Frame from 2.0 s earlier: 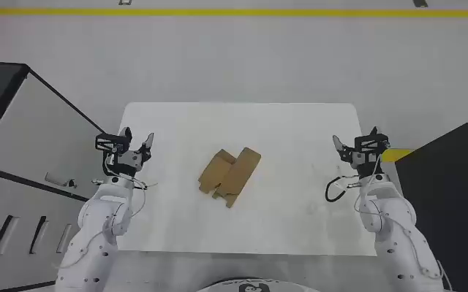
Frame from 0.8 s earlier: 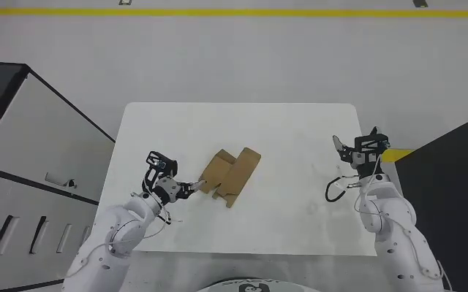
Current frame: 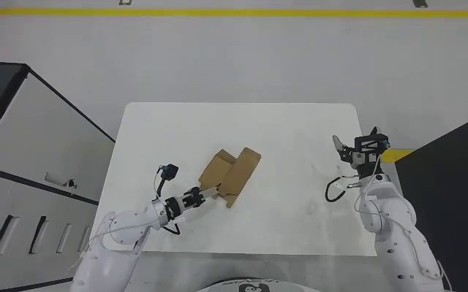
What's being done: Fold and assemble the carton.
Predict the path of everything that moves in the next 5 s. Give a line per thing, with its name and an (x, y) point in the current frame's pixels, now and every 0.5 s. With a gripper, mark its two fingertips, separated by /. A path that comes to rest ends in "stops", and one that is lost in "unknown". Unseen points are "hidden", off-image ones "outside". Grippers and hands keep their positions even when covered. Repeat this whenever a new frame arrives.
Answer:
brown cardboard carton: (230, 175) (230, 175) (230, 175) (230, 175) (232, 174) (235, 171) (237, 170) (240, 172) (239, 172) (225, 152) (225, 152)
robot's left gripper: (200, 194)/(218, 189) (203, 193)/(216, 180) (202, 197)/(211, 179) (203, 194)/(209, 175) (209, 191)/(212, 175) (213, 187)/(216, 176) (216, 179)/(216, 175) (219, 179)/(219, 179) (215, 180)/(215, 180) (200, 157)/(200, 157) (194, 154)/(194, 154)

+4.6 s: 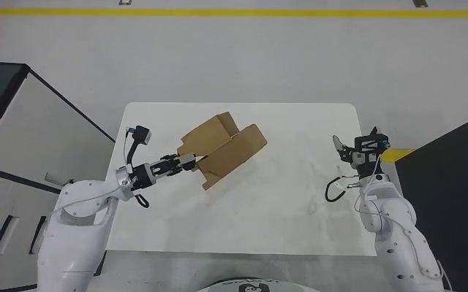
brown cardboard carton: (222, 147) (226, 154) (228, 160) (224, 165) (223, 158) (224, 163) (227, 166) (233, 170) (236, 172) stops
robot's left gripper: (196, 155)/(196, 155) (194, 154)/(194, 154) (199, 171)/(199, 171) (194, 165)/(194, 165) (192, 157)/(192, 157) (195, 162)/(195, 162) (199, 165)/(199, 165) (201, 166)/(201, 166) (206, 169)/(206, 169) (208, 171)/(208, 171) (210, 171)/(210, 170)
robot's right gripper: (331, 138)/(379, 131) (331, 138)/(379, 131) (331, 138)/(379, 131) (326, 137)/(373, 128) (304, 160)/(333, 125) (295, 163)/(310, 130) (288, 167)/(288, 143) (292, 160)/(278, 150) (288, 156)/(265, 151) (271, 159)/(255, 153) (266, 156)/(251, 155)

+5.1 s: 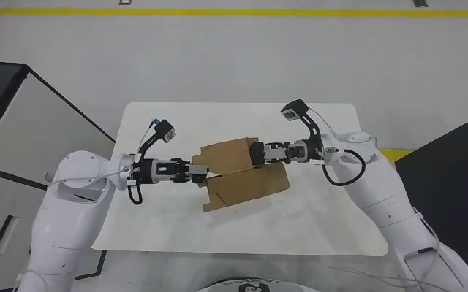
brown cardboard carton: (240, 174) (239, 173) (239, 173) (238, 169) (237, 160) (249, 154) (250, 153) (248, 152) stops
robot's left gripper: (210, 170)/(210, 170) (211, 169)/(211, 169) (210, 169)/(210, 169) (211, 170)/(211, 170) (211, 168)/(212, 167) (192, 162)/(191, 150) (190, 159)/(194, 142) (188, 160)/(196, 141) (187, 159)/(196, 140) (189, 164)/(200, 146) (198, 168)/(208, 156)
robot's right gripper: (265, 156)/(250, 155) (254, 155)/(246, 156) (247, 155)/(244, 156) (241, 159)/(241, 159) (241, 159)/(241, 159) (258, 148)/(258, 148) (259, 148)/(258, 148) (257, 147)/(256, 148) (254, 153)/(254, 154) (254, 149)/(254, 150) (255, 148)/(254, 148)

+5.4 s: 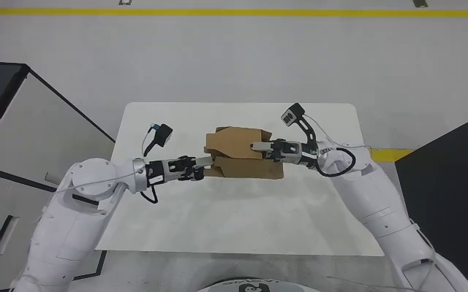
robot's left gripper: (203, 169)/(214, 160) (209, 168)/(216, 163) (211, 162)/(211, 161) (211, 160)/(211, 160) (188, 160)/(201, 144) (184, 151)/(193, 137) (186, 141)/(186, 141) (191, 141)/(191, 141) (205, 149)/(205, 149) (211, 153)/(211, 153) (212, 154)/(212, 154)
robot's right gripper: (250, 149)/(250, 149) (248, 150)/(248, 151) (248, 157)/(248, 157) (247, 161)/(247, 161) (249, 153)/(249, 153) (252, 148)/(252, 148) (253, 145)/(253, 145) (251, 147)/(251, 147) (247, 151)/(246, 151) (246, 148)/(245, 148) (245, 144)/(245, 144)

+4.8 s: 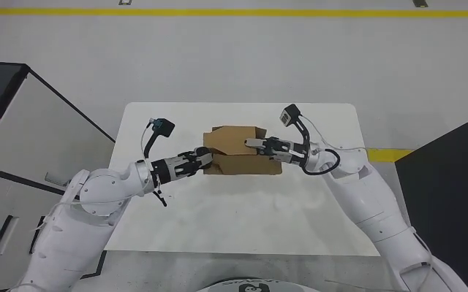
brown cardboard carton: (241, 152) (240, 150) (240, 148) (240, 147) (240, 147) (242, 150) (244, 154) (245, 161) (242, 163) (239, 169) (237, 178)
robot's left gripper: (213, 156)/(213, 156) (210, 153)/(211, 153) (214, 156)/(214, 156) (219, 161)/(219, 161) (229, 167)/(229, 167) (213, 153)/(213, 153) (201, 147)/(201, 147) (205, 150)/(205, 150) (208, 155)/(208, 155) stops
robot's right gripper: (245, 145)/(245, 145) (243, 147)/(243, 147) (244, 141)/(244, 142) (244, 140)/(244, 140) (243, 141)/(243, 142) (252, 146)/(252, 146) (256, 156)/(256, 156) (259, 160)/(259, 161) (256, 159)/(255, 159) (252, 169)/(252, 169) (251, 181)/(251, 181)

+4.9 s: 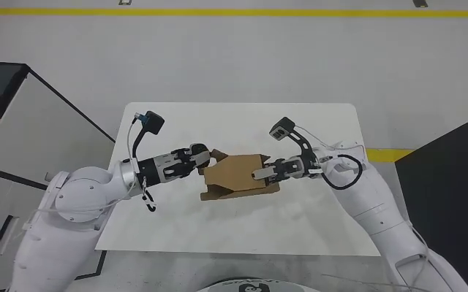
brown cardboard carton: (237, 176) (235, 186) (236, 188) (241, 172) (240, 171) (239, 169) (238, 170) (240, 165) (242, 160) (241, 156) (240, 152)
robot's left gripper: (211, 153)/(211, 153) (215, 158)/(215, 158) (220, 160)/(220, 160) (201, 142)/(201, 142) (206, 152)/(206, 152) (211, 155)/(211, 155) (219, 160)/(219, 160) (226, 161)/(226, 162) (209, 147)/(209, 147) (194, 139)/(194, 139) (198, 142)/(198, 142)
robot's right gripper: (252, 178)/(251, 178) (248, 188)/(248, 188) (248, 191)/(248, 191) (255, 175)/(255, 175) (257, 167)/(256, 167) (249, 168)/(249, 168) (244, 170)/(244, 170) (244, 168)/(244, 168) (255, 164)/(255, 164) (257, 162)/(257, 162) (258, 156)/(258, 156)

